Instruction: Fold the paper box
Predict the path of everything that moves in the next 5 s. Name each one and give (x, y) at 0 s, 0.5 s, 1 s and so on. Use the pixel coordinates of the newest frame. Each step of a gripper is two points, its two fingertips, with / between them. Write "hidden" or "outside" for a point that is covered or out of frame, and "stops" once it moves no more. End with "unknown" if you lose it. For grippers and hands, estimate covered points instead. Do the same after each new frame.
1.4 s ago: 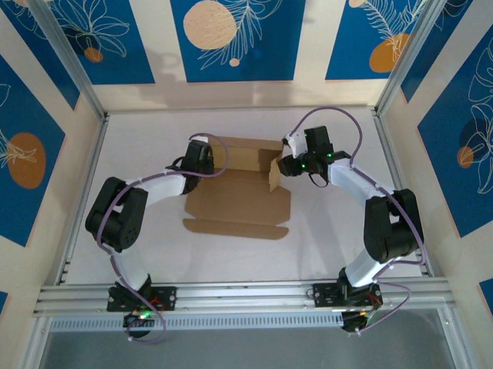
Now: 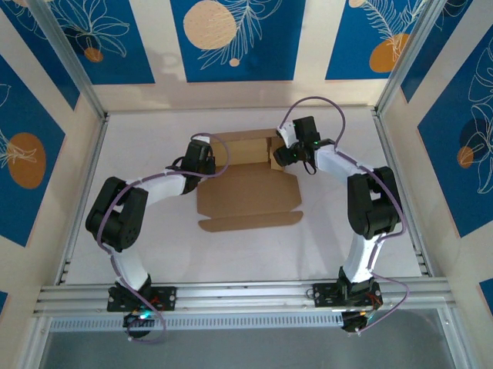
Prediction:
robot's right gripper: (279, 155)/(293, 147) (277, 151)/(285, 147) (280, 150)/(284, 148) (283, 145)/(285, 144) (285, 145)/(287, 144) (285, 149)/(288, 149) (286, 152)/(288, 152) (283, 154)/(285, 155) (281, 157)/(283, 158) (282, 157)/(291, 159) (279, 157)/(297, 158)

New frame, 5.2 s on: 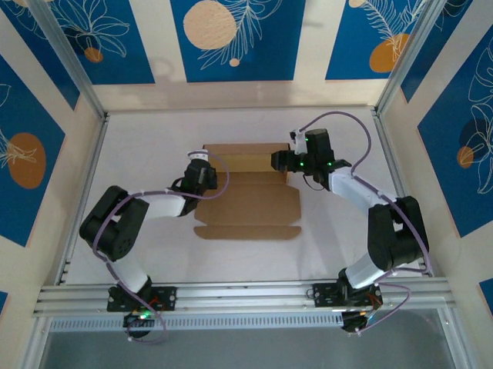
brown cardboard box: (247, 190) (247, 191) (245, 192) (242, 193) (238, 193) (233, 198) (237, 199) (240, 199) (242, 198) (247, 197) (244, 201)
robot's left gripper: (207, 168)/(208, 168) (208, 169)/(208, 169) (208, 170)/(209, 170) (201, 174)/(202, 173) (198, 172)/(199, 172) (194, 176)/(195, 176) (198, 177)/(199, 177) (199, 177)/(200, 177) (200, 178)/(201, 178) (204, 181)/(205, 181) (205, 181)/(206, 181)
robot's right gripper: (274, 158)/(291, 157) (284, 142)/(298, 145) (287, 148)/(292, 150) (282, 146)/(292, 148) (279, 163)/(290, 161) (275, 172)/(289, 167) (275, 176)/(288, 172) (272, 172)/(283, 169) (279, 170)/(282, 169) (283, 164)/(285, 163) (272, 165)/(289, 162)

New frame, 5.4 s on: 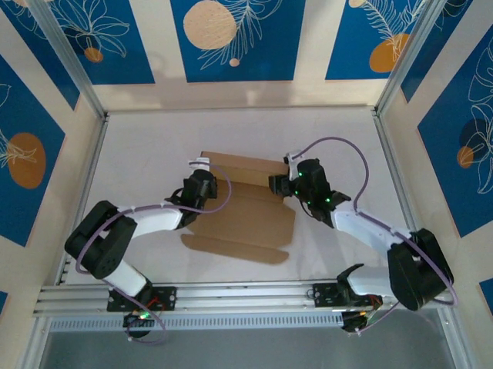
brown cardboard box: (241, 204) (236, 209) (237, 207) (239, 204) (247, 194) (249, 188) (252, 195) (254, 202) (255, 207) stops
robot's left gripper: (206, 175)/(207, 175) (214, 172)/(215, 172) (213, 167)/(213, 167) (211, 164)/(212, 164) (210, 163)/(211, 163) (210, 159)/(211, 159) (216, 160)/(216, 160) (228, 168)/(229, 168) (226, 170)/(231, 172) (214, 168)/(226, 173) (220, 168)/(226, 171)
robot's right gripper: (271, 177)/(287, 173) (274, 193)/(285, 189) (271, 190)/(286, 185) (265, 188)/(288, 180) (274, 173)/(299, 170) (274, 163)/(293, 160) (277, 147)/(283, 146) (245, 153)/(245, 153) (244, 165)/(245, 165) (242, 166)/(242, 166) (240, 167)/(240, 167)

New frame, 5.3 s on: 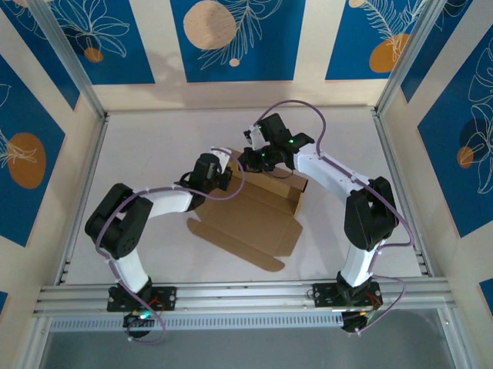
brown cardboard box: (252, 207) (252, 207) (251, 207) (251, 207) (253, 204) (265, 185) (270, 179) (253, 185) (246, 178) (237, 173) (237, 173)
robot's left gripper: (227, 167)/(227, 167) (227, 167)/(227, 167) (215, 157)/(230, 162) (190, 161)/(207, 162) (189, 166)/(205, 167) (183, 156)/(199, 157) (186, 159)/(202, 158) (212, 174)/(225, 171) (225, 147)/(237, 143) (177, 130)/(192, 125) (177, 156)/(190, 152)
robot's right gripper: (238, 168)/(238, 168) (249, 149)/(252, 150) (250, 159)/(253, 159) (256, 162)/(258, 161) (265, 157)/(266, 157) (288, 153)/(292, 154) (296, 169)/(305, 174) (279, 186)/(288, 191) (260, 196)/(271, 203) (267, 163)/(290, 170) (253, 148)/(275, 146)

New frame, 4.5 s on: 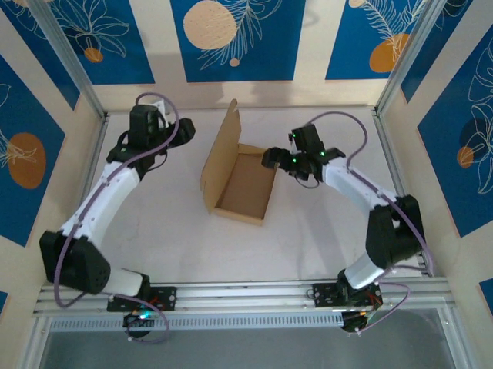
brown cardboard box: (237, 173) (237, 173) (233, 174) (242, 153) (244, 148) (244, 148) (244, 148) (246, 149) (244, 150) (242, 154) (241, 157)
robot's left gripper: (177, 131)/(191, 126) (177, 156)/(190, 152) (173, 158)/(187, 154) (168, 156)/(183, 152) (174, 151)/(194, 149) (174, 130)/(194, 132) (186, 115)/(203, 118) (194, 120)/(205, 123) (197, 128)/(201, 129) (197, 132)/(199, 133) (195, 137)/(197, 137)
robot's right gripper: (267, 162)/(290, 169) (252, 148)/(275, 146) (255, 154)/(266, 152) (279, 175)/(287, 177) (286, 155)/(305, 162) (288, 130)/(308, 129) (284, 126)/(303, 120) (281, 124)/(296, 119) (280, 129)/(293, 125) (280, 133)/(292, 130) (282, 135)/(290, 134)

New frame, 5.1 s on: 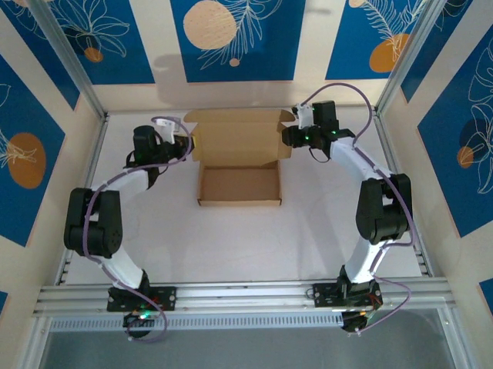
brown cardboard box: (240, 158) (240, 157) (239, 160) (241, 161) (243, 161) (246, 168) (247, 176) (249, 178) (250, 181) stops
robot's left gripper: (194, 138)/(196, 138) (196, 140)/(198, 141) (198, 141)/(201, 142) (200, 145)/(204, 145) (202, 145)/(205, 145) (208, 156)/(211, 157) (209, 164)/(212, 165) (209, 165)/(210, 166) (210, 169)/(211, 169) stops
robot's right gripper: (282, 135)/(289, 134) (272, 137)/(279, 136) (275, 144)/(282, 144) (276, 141)/(282, 141) (276, 144)/(282, 144) (280, 153)/(286, 153) (280, 162)/(287, 161) (275, 165)/(291, 162) (273, 168)/(294, 164) (272, 191)/(292, 187) (285, 203)/(292, 203)

